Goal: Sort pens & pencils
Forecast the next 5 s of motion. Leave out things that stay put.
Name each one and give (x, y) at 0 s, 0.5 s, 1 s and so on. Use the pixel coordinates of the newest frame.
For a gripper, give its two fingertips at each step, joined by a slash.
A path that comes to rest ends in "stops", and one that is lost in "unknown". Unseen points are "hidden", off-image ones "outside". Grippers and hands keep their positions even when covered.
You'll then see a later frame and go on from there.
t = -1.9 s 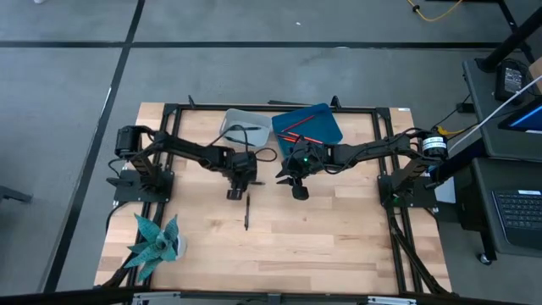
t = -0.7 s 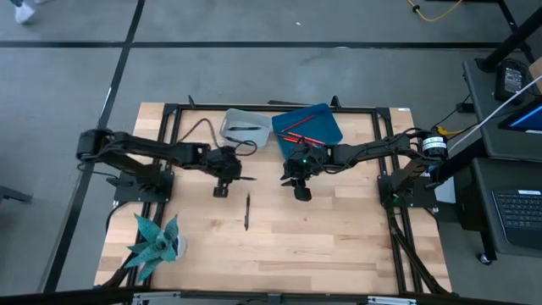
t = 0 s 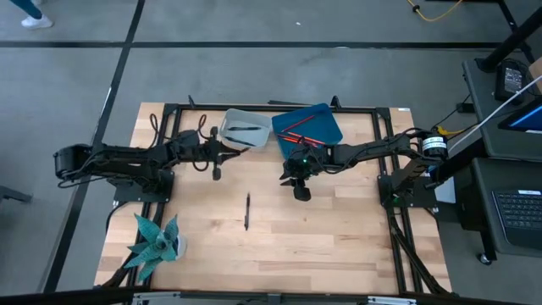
black pen: (233, 156) (234, 141) (234, 133) (238, 127) (240, 130) (238, 131) (239, 135) stops
robot's left gripper: (240, 153)/(240, 154) (237, 138)/(237, 139) (238, 129)/(238, 130) (241, 125)/(242, 126) (242, 130)/(242, 131) (238, 131)/(238, 132) (240, 136)/(240, 136) (243, 127)/(244, 131) (243, 133)/(243, 138) (244, 162)/(245, 166) (242, 186)/(243, 190)

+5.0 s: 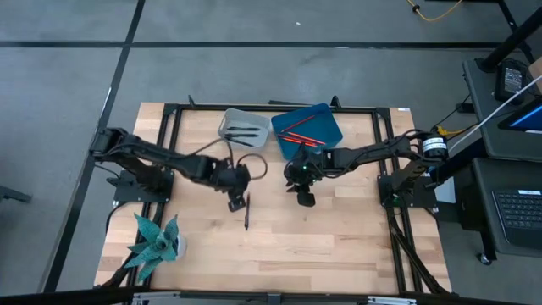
black pen: (247, 211) (247, 211) hidden hidden hidden (247, 211) (246, 211) (246, 210) (246, 208) (244, 195) (243, 182)
robot's left gripper: (243, 185)/(244, 188) (245, 204)/(246, 207) (246, 207)/(248, 210) (246, 207)/(248, 210) (248, 208)/(250, 211) (246, 209)/(248, 212) (245, 210)/(246, 211) (246, 209)/(246, 209) (248, 208)/(248, 208) (246, 190)/(246, 191) (247, 173)/(247, 174)
robot's right gripper: (287, 192)/(287, 187) (288, 201)/(287, 196) (288, 214)/(286, 208) stops

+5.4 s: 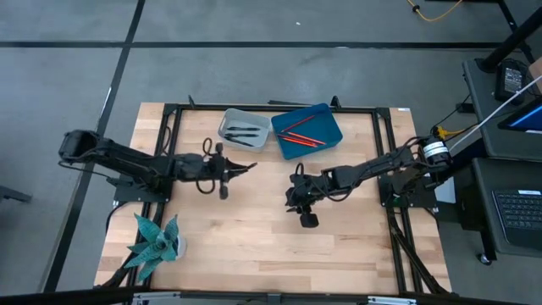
black pen: (241, 172) (236, 146) (234, 130) (238, 128) (242, 126) (241, 130) stops
robot's left gripper: (248, 169)/(248, 170) (243, 141)/(243, 141) (234, 122)/(234, 122) (240, 116)/(240, 116) (248, 118)/(248, 118) (241, 129)/(241, 129) (241, 133)/(241, 133) (237, 136)/(237, 137) (239, 131)/(239, 133) (247, 130)/(247, 132) (223, 149)/(222, 151)
robot's right gripper: (287, 212)/(286, 207) (282, 201)/(281, 195) (282, 192)/(281, 186) (282, 184)/(281, 178) (286, 185)/(285, 180) (286, 185)/(285, 180) (286, 185)/(285, 180) (286, 186)/(286, 180) (286, 186)/(286, 180) (287, 183)/(286, 177) (308, 183)/(306, 176)

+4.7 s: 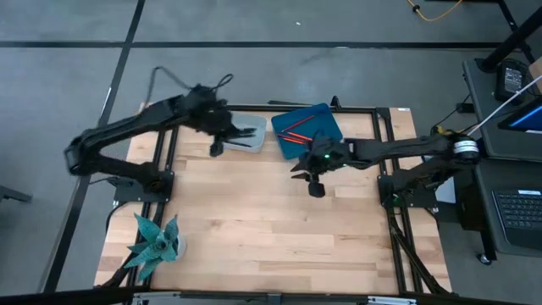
robot's left gripper: (241, 133)/(241, 136) (208, 153)/(207, 156) (189, 158)/(188, 161) (200, 163)/(200, 166) (204, 163)/(204, 166) (211, 170)/(211, 173) (213, 178)/(213, 180) stops
robot's right gripper: (291, 179)/(290, 173) (319, 188)/(317, 181) (346, 190)/(344, 183) (351, 191)/(349, 184) (349, 193)/(347, 187) (350, 195)/(348, 189) (346, 196)/(344, 189) stops

